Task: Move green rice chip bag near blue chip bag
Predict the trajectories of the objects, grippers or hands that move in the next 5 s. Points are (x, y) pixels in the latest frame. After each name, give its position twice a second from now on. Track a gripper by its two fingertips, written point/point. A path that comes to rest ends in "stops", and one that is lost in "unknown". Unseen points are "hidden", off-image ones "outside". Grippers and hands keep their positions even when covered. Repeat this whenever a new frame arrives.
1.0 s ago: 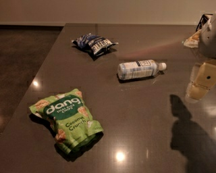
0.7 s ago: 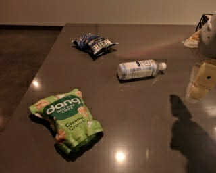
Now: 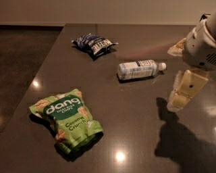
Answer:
green rice chip bag: (66, 120) (66, 120) (66, 120) (66, 120) (66, 120) (66, 120) (74, 114) (85, 106) (96, 98) (113, 92) (124, 90)
clear plastic bottle with white cap: (141, 70) (141, 70) (141, 70) (141, 70) (141, 70) (141, 70) (141, 70) (141, 70) (141, 70) (147, 69) (152, 67)
robot gripper: (171, 110)/(168, 52) (142, 125)/(139, 63) (122, 137)/(121, 74) (108, 147)/(107, 85) (94, 156)/(94, 96) (90, 154)/(90, 100) (93, 142)/(94, 101) (101, 124)/(102, 100) (108, 106)/(110, 99) (128, 99)/(129, 91) (143, 96)/(143, 88)

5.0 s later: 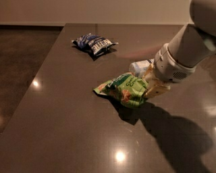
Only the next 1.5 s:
robot gripper: (143, 96)/(143, 88) (150, 97)/(147, 87) (158, 107)/(146, 77) (164, 116)/(143, 67)

